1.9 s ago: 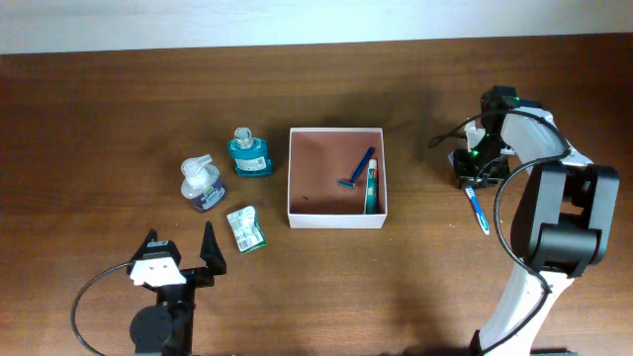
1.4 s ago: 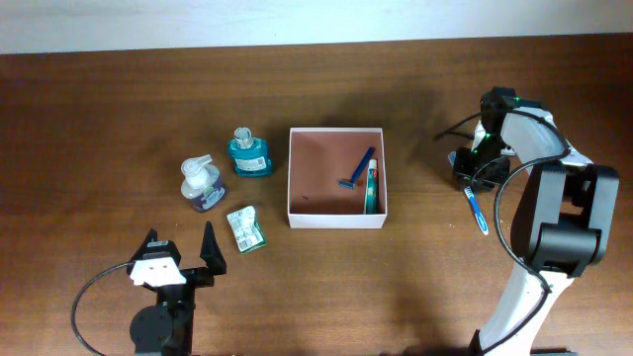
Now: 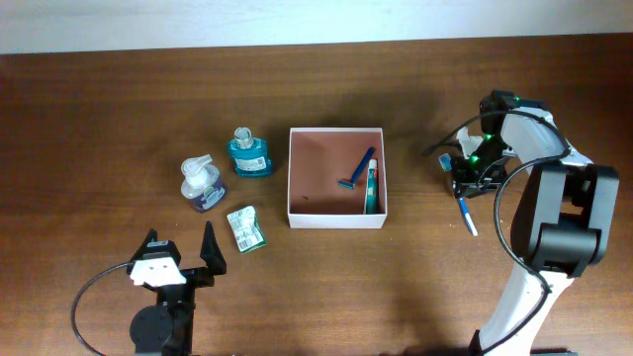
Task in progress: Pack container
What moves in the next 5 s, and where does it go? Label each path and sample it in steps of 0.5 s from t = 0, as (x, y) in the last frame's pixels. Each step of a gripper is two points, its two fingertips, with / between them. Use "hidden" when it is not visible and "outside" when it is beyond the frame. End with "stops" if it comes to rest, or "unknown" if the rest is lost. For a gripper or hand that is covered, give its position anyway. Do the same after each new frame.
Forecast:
blue and white toothbrush: (459, 195) (460, 195) (462, 195) (465, 198) (470, 181) (430, 180) (411, 180) (409, 180) (409, 180) (412, 180) (420, 182)
robot's right gripper: (457, 197)/(464, 197) (460, 197)/(467, 196) (460, 199)/(465, 198) (462, 200)/(462, 200) (468, 181)/(468, 181) (437, 151)/(437, 151) (431, 145)/(432, 145) (409, 167)/(427, 168) (405, 185)/(421, 186) (409, 177)/(414, 178) (415, 180)/(415, 180)

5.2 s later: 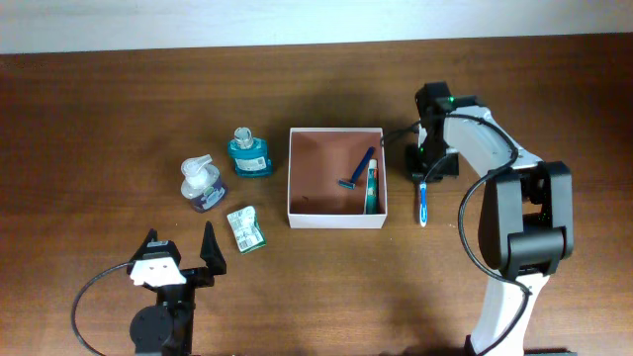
blue and white toothbrush: (422, 183) (418, 150) (376, 154) (363, 151) (363, 154) (364, 167) (365, 175) (361, 177) stops
robot's right gripper: (420, 181)/(421, 181) (417, 140)/(418, 140) (368, 152)/(369, 152) (358, 146)/(359, 146) (359, 151)/(359, 151) (360, 161)/(360, 161) (361, 172)/(362, 172) (357, 171)/(365, 170) (368, 141)/(377, 141) (457, 129)/(488, 137) (462, 128)/(510, 142)

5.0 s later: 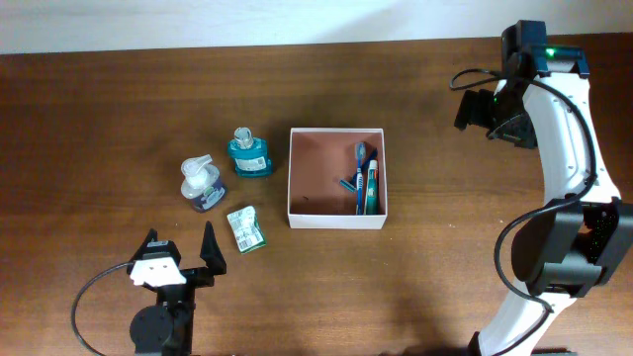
robot's left gripper: (156, 231)/(208, 223) (128, 224)/(185, 212) (151, 179)/(211, 184) (205, 173)/(250, 177) (221, 186)/(261, 187) (225, 210)/(270, 197) (209, 229)/(255, 206) (232, 230)/(269, 219) (235, 235)/(272, 227) (234, 243)/(269, 236) (232, 235)/(268, 228)

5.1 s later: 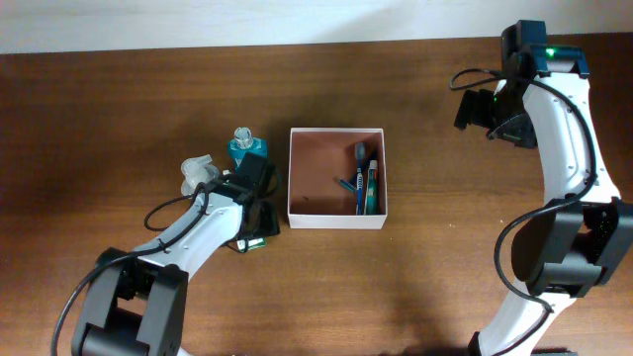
green and white packet: (248, 228) (249, 228) (249, 227) (250, 220) (250, 208) (256, 146) (296, 123) (329, 148) (343, 160) (358, 172) (368, 182)
robot's left gripper: (231, 235)/(267, 228) (237, 231)/(261, 226) (239, 233)/(259, 229) (240, 239)/(260, 235) (238, 215)/(259, 210) (240, 151)/(263, 146) (287, 122)/(308, 121) (321, 145)/(341, 149) (344, 156)/(363, 163) (354, 168)/(374, 171) (359, 178)/(380, 180)

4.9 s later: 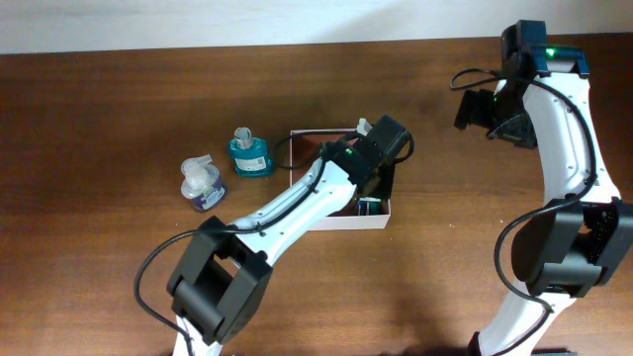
robot's left gripper: (362, 178)/(382, 181) (355, 177)/(375, 179) (352, 177)/(372, 178) (353, 177)/(373, 179) (351, 177)/(375, 179) (347, 170)/(372, 173) (282, 116)/(311, 114) (188, 158)/(225, 153) (166, 150)/(206, 153) (184, 165)/(219, 175) (182, 164)/(214, 175)

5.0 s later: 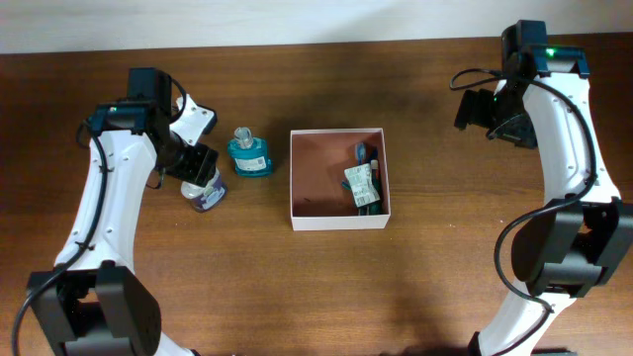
purple soap pump bottle: (203, 185) (203, 185) (203, 185) (203, 185) (204, 186) (206, 192) (222, 181) (256, 154) (288, 135) (317, 129) (324, 128)
robot's left gripper: (182, 164)/(214, 175) (185, 161)/(213, 175) (189, 169)/(214, 182) (194, 173)/(210, 181) (194, 170)/(207, 177) (194, 177)/(206, 183) (205, 169)/(217, 177) (259, 127)/(268, 135) (308, 91)/(315, 100) (332, 91)/(338, 99) (342, 105)/(345, 114)

